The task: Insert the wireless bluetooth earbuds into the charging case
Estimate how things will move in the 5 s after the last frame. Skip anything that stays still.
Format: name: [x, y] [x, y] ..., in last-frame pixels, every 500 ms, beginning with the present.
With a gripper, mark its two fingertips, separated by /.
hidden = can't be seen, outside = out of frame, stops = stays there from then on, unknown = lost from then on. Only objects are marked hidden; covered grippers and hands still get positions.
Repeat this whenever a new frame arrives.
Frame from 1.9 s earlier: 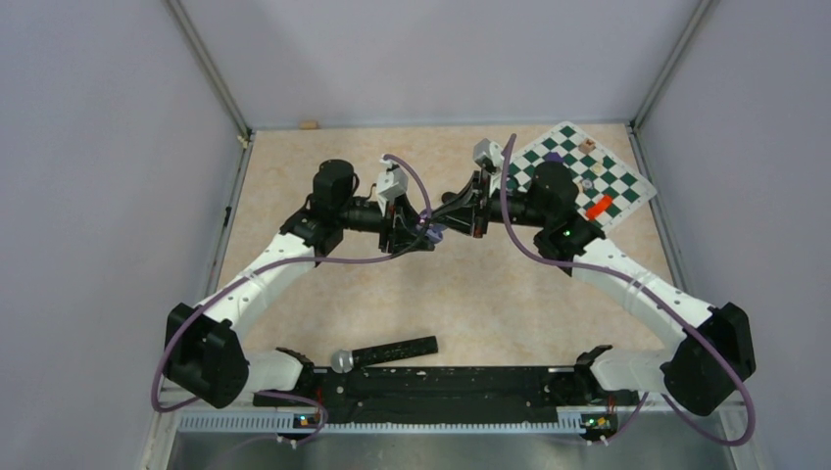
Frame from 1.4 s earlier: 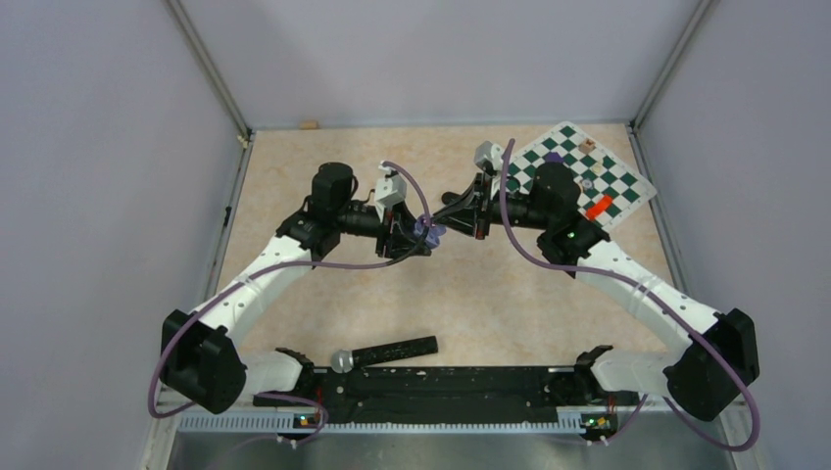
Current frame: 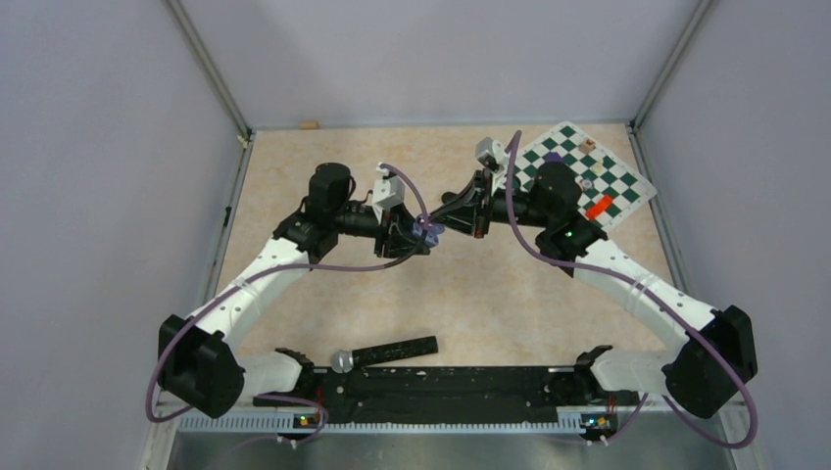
robot's right gripper: [429, 217]/[429, 216] [430, 218]/[430, 217] [429, 219]/[429, 219] [426, 221]/[426, 220] [427, 219]/[427, 219] [431, 223]/[431, 222] [426, 224]/[426, 223] [423, 225]/[423, 224] [419, 224]/[419, 224] [417, 227]/[417, 226] [415, 234]/[415, 230]

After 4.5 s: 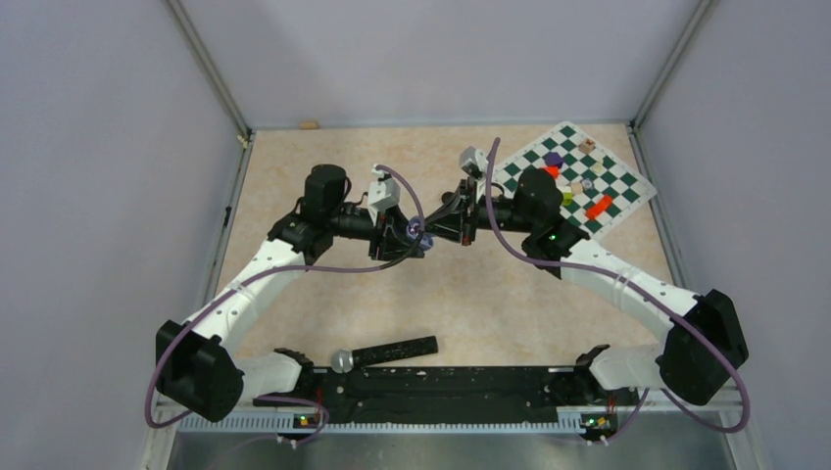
lavender charging case: [421, 234] [422, 234] [421, 232] [415, 227] [412, 223] stops
first purple earbud: [414, 229] [415, 230] [414, 230] [407, 226] [403, 222] stops
second purple earbud: hidden hidden hidden hidden hidden hidden hidden hidden [436, 252] [466, 242] [476, 245]
robot's left gripper: [426, 242]/[425, 253] [426, 242]/[425, 253] [427, 242]/[426, 254] [416, 233]/[417, 245] [416, 231]/[416, 243] stops
robot's right gripper: [417, 227]/[417, 226] [415, 234]/[415, 229] [433, 237]/[434, 209] [438, 189]/[457, 156] [400, 196]/[417, 185] [376, 218]/[388, 210] [375, 222]/[382, 216] [376, 235]/[380, 230] [407, 252]/[409, 249] [466, 236]/[471, 233] [481, 235]/[493, 230]

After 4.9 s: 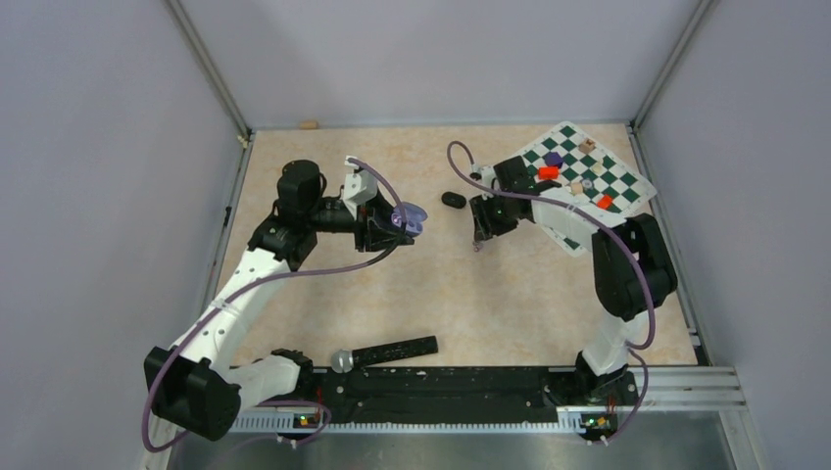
second purple earbud: [476, 245] [476, 244] [476, 244] [476, 241] [476, 232] hidden hidden hidden hidden [474, 226] [474, 226]
robot's right gripper: [477, 238]/[488, 234] [499, 242]/[502, 241] [478, 256]/[479, 255] [474, 239]/[475, 238] [464, 233]/[465, 232] [478, 245]/[481, 237] [481, 246]/[484, 234] [480, 242]/[483, 225] [481, 239]/[482, 230] stops

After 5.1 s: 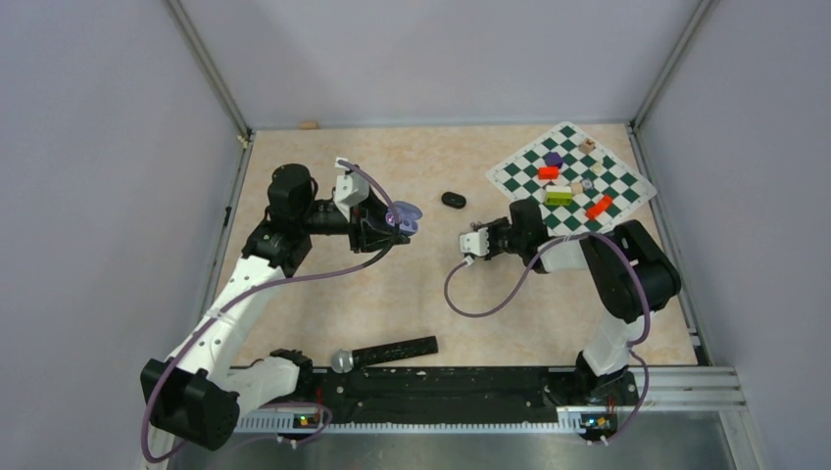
lavender charging case: [404, 217] [404, 217] [404, 217] [404, 217] [404, 217] [406, 216] [410, 219] [421, 230] [426, 238] [430, 245] [431, 247]
first purple earbud: [395, 216] [395, 216] [395, 216] [395, 216] [395, 216] [397, 214] [401, 217] [414, 229] [419, 237] [423, 245] [423, 247]
second purple earbud: [474, 226] hidden hidden hidden [461, 205] [458, 218] [459, 228] [450, 239] [448, 247] [446, 254] [442, 257]
robot's left gripper: [410, 225]/[410, 237] [410, 225]/[410, 237] [409, 225]/[410, 237] [409, 225]/[410, 237] [410, 225]/[410, 238] [413, 223]/[413, 235] [415, 226]/[416, 237] [426, 239]/[426, 250] [430, 253]/[430, 264] stops
robot's right gripper: [477, 234]/[477, 227] [477, 231]/[477, 226] [479, 225]/[479, 224] [472, 205]/[472, 204] [464, 200]/[464, 200] [464, 217]/[464, 217] [466, 228]/[466, 227] [455, 239]/[455, 238] [456, 248]/[455, 247] [450, 254]/[450, 253] [446, 257]/[446, 256]

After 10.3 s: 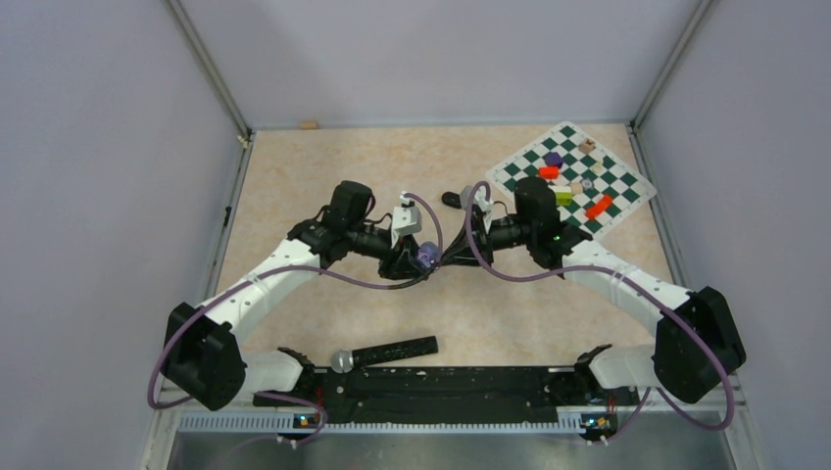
lavender charging case: [428, 256] [430, 254] [432, 252] [436, 251] [438, 251] [436, 251] [433, 256] [439, 248] [447, 237] stops
robot's left gripper: [429, 265]/[429, 276] [430, 264]/[430, 274] [433, 260]/[432, 271] [436, 260]/[435, 271] [437, 259]/[436, 271] [437, 259]/[436, 271] [437, 260]/[436, 272] [438, 250]/[439, 261] [446, 249]/[452, 253] [449, 250]/[456, 251] [444, 243]/[468, 241]
robot's right gripper: [438, 261]/[438, 261] [437, 260]/[437, 260] [438, 263]/[437, 257] [460, 240]/[461, 226] [452, 239]/[463, 206] [447, 242]/[459, 208] [448, 256]/[454, 220] [470, 203]/[499, 175] [529, 164]/[571, 153] stops

